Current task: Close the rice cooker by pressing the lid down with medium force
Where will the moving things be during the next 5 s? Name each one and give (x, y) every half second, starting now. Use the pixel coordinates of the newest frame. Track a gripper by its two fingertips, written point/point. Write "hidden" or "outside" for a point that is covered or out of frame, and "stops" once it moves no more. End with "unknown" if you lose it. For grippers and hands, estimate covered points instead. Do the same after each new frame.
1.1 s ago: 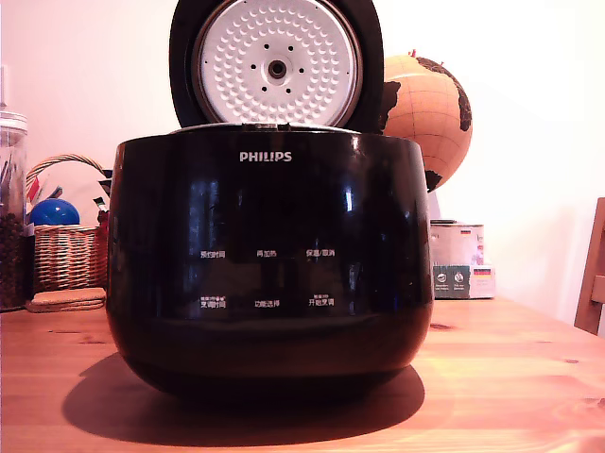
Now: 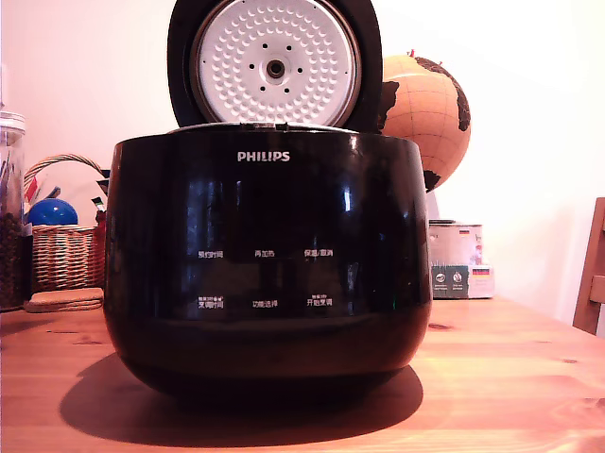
black rice cooker lid: (275, 59) (274, 58) (273, 58) (272, 57) (273, 55) (271, 54) (271, 56) (271, 59) (272, 64) (274, 70) (274, 78)
black robot gripper: outside outside outside (247, 20)/(235, 14) (242, 25)/(231, 19) (238, 30)/(227, 25) (233, 30)/(222, 25) (225, 33)/(214, 28) (217, 42)/(206, 38) (219, 46)/(207, 43) (222, 51)/(211, 50)

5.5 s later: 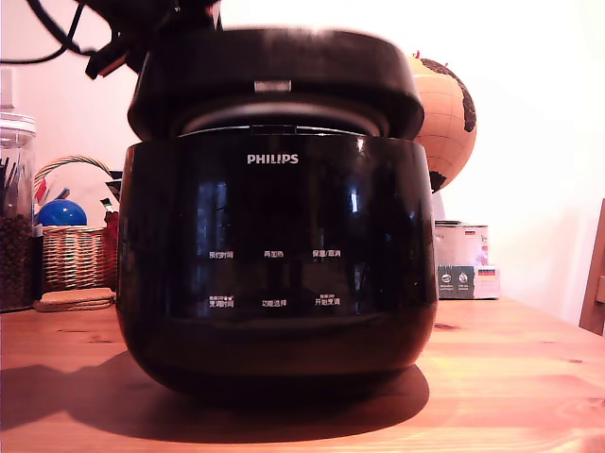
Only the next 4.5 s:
black rice cooker lid: (275, 85) (276, 94) (275, 99) (273, 99) (272, 98) (272, 100) stops
black robot gripper: (226, 57)/(214, 57) (237, 64)/(225, 64) (248, 66)/(237, 66) (260, 65)/(250, 64) (291, 60)/(286, 53) (314, 58)/(312, 48) (335, 57)/(334, 46) (337, 59)/(338, 48) (321, 63)/(322, 53) outside

